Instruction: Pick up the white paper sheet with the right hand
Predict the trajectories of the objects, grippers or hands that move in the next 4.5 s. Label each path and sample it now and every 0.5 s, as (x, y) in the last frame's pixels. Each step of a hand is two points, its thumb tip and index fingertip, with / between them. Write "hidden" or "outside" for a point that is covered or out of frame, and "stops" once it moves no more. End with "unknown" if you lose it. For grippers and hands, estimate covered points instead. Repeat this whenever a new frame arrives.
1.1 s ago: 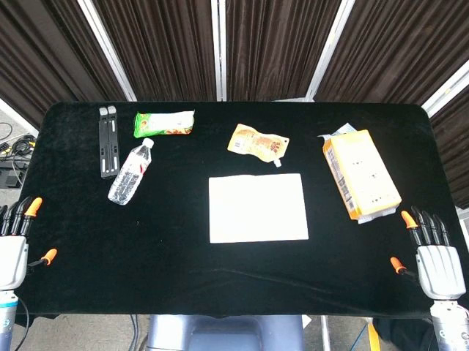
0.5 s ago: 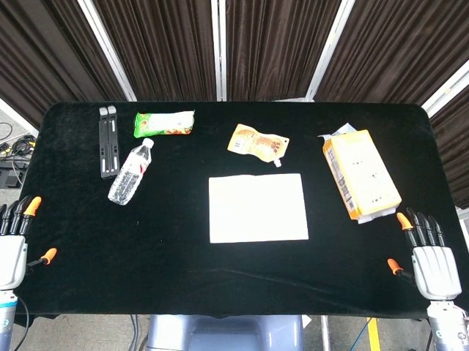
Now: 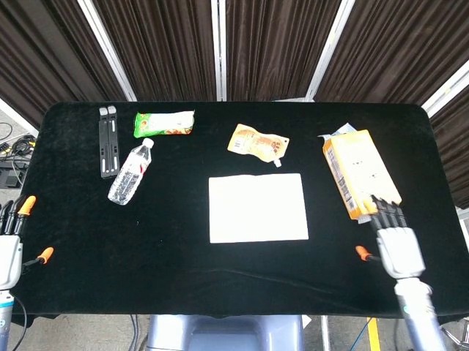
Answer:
notebook with white pages: (258, 208) (258, 208) (258, 208) (258, 208) (258, 208) (258, 208) (258, 208) (257, 204) (265, 196) (282, 188)
left robot hand: (52, 249)/(34, 197) (52, 248)/(34, 196) (52, 247)/(34, 195) (48, 247)/(29, 195) (44, 246)/(23, 194) (40, 245)/(15, 192) (36, 244)/(9, 192) (34, 243)/(6, 192) (34, 243)/(6, 191) (37, 244)/(10, 191)
right robot hand: (358, 247)/(366, 201) (301, 245)/(302, 202) (268, 253)/(264, 214) (257, 251)/(253, 212) (252, 248)/(248, 211) (245, 246)/(243, 209) (241, 242)/(239, 208) (239, 234)/(239, 202) (247, 222)/(250, 190) (274, 214)/(284, 184)

